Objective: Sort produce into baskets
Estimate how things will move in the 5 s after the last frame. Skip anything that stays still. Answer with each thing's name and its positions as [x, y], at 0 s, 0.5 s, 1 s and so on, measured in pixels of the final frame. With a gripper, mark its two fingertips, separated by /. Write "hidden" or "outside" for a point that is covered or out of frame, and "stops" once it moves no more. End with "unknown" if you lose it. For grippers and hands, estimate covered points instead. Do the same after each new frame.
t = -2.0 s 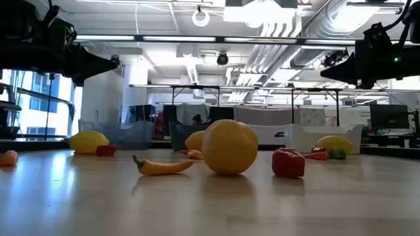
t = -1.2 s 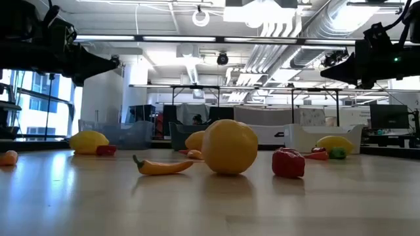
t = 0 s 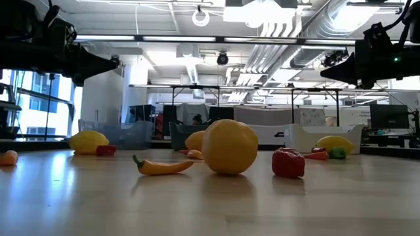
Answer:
small dark red pepper: [318, 152] [318, 152] [318, 152] [318, 152] [318, 152] [318, 152] [318, 152] [318, 152] [304, 135] [302, 120] [309, 128]
robot's right gripper: [321, 75]/[321, 75] [321, 75]/[321, 75] [322, 68]/[322, 68] [314, 66]/[316, 70] [300, 103]/[305, 106] [311, 123]/[314, 125] [324, 148]/[311, 144] [321, 154]/[312, 152] [306, 143]/[304, 143] [307, 111]/[308, 111] [305, 133]/[307, 133]

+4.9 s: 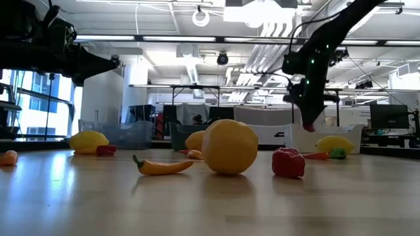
small dark green pepper: hidden hidden hidden hidden hidden hidden hidden hidden hidden [311, 116] [313, 128]
robot's right gripper: [306, 128]/[308, 128] [303, 137]/[308, 136] [299, 105]/[307, 104] [354, 90]/[357, 96] [409, 109]/[406, 119] outside outside outside [338, 115]/[338, 117] [310, 118]/[316, 117] [308, 135]/[314, 134]

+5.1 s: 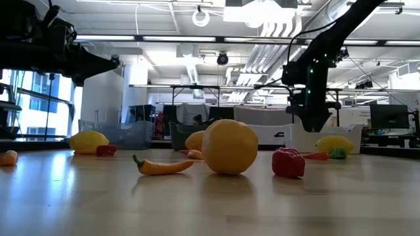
wrinkled red pepper: [288, 163] [288, 163] [288, 163] [288, 163] [288, 163] [288, 163] [288, 163] [288, 163] [289, 163] [296, 148] [302, 109]
robot's right gripper: [309, 137]/[316, 135] [308, 137]/[318, 134] [296, 113]/[298, 113] [273, 106]/[275, 108] [306, 110]/[330, 124] [293, 126]/[323, 145] [291, 124]/[325, 146] [288, 145]/[321, 157] [281, 166]/[303, 173] [302, 152]/[304, 153] [297, 107]/[299, 107]

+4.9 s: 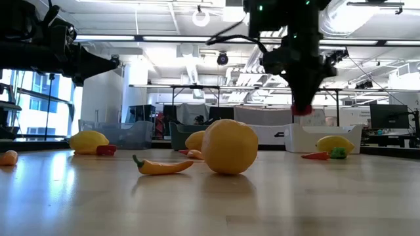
robot's left gripper: [116, 66]/[116, 66] [116, 66]/[116, 66] [116, 67]/[116, 67] [116, 67]/[116, 67] [116, 64]/[116, 64] [116, 62]/[116, 62] [115, 51]/[115, 51] [114, 57]/[114, 57] [120, 63]/[120, 63] [63, 87]/[61, 85] outside
robot's right gripper: [302, 111]/[303, 111] [305, 117]/[306, 117] [311, 138]/[312, 138] [310, 142]/[315, 141] [308, 123]/[311, 122] [271, 114]/[271, 114] [237, 111]/[237, 111] [230, 112]/[230, 112] stops

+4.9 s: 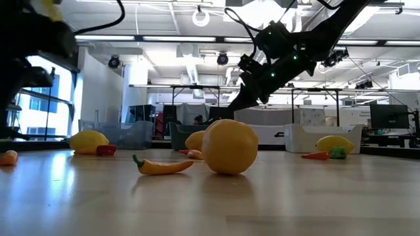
green pepper: hidden hidden hidden [143, 95] [175, 77] [202, 56] [209, 49] [222, 59] [267, 87] [293, 104] hidden
robot's left gripper: outside outside outside [71, 125]/[71, 125] [188, 78]/[188, 77] [208, 63]/[207, 62] [214, 49]/[214, 48] [214, 64]/[214, 62] [211, 77]/[210, 73] [202, 82]/[202, 82] [198, 88]/[198, 88]
robot's right gripper: [227, 111]/[227, 111] [227, 111]/[227, 111] [231, 113]/[231, 113] [222, 87]/[222, 87] [208, 49]/[209, 58] [204, 41]/[208, 51] [205, 41]/[207, 47] [209, 48]/[210, 49] [249, 75]/[249, 75] [306, 122]/[307, 122] [302, 143]/[304, 143]

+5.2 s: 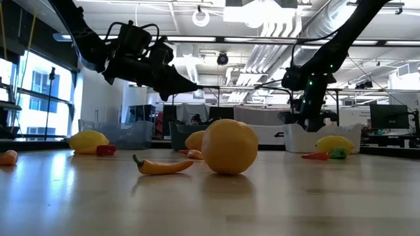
red pepper: hidden hidden hidden hidden hidden hidden hidden [401, 138] [322, 111] [310, 130] hidden
robot's left gripper: [198, 88]/[198, 88] [197, 89]/[197, 89] [197, 90]/[197, 90] [197, 90]/[197, 90] [197, 91]/[197, 91] [196, 93]/[196, 93] [196, 94]/[196, 94] [195, 95]/[195, 95] [195, 95]/[195, 95] [195, 96]/[195, 96] [194, 98]/[194, 98]
robot's right gripper: [300, 141]/[307, 141] [296, 113]/[307, 114] [330, 108]/[349, 113] outside outside outside outside [419, 153]/outside [317, 110]/[318, 110] [308, 132]/[308, 132] [309, 135]/[317, 134]

